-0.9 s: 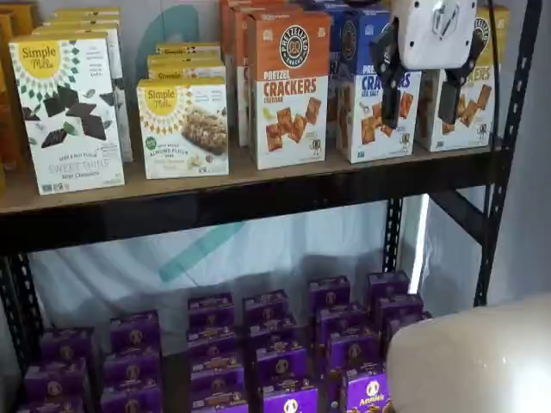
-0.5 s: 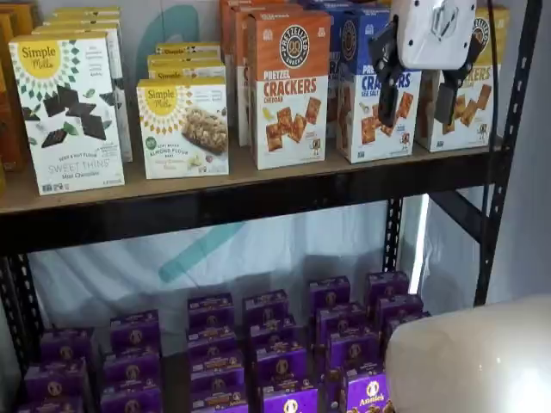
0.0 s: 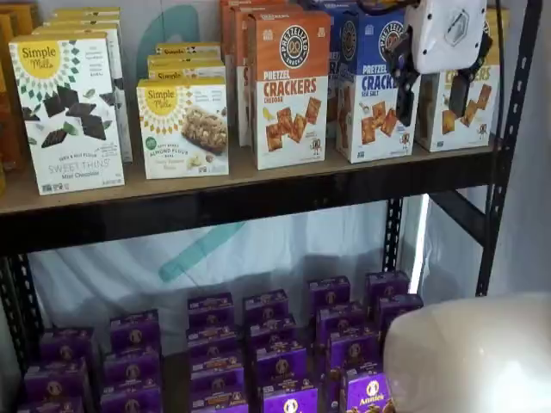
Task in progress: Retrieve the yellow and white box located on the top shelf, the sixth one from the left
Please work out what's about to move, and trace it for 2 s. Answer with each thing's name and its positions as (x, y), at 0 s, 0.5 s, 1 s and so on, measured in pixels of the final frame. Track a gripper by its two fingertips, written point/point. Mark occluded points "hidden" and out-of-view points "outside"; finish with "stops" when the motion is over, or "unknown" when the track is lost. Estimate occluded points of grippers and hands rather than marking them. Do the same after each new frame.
white robot gripper with black fingers: (405, 125)/(456, 117) (425, 115)/(473, 103) (444, 110)/(489, 98) (452, 109)/(497, 97) (456, 108)/(501, 96)

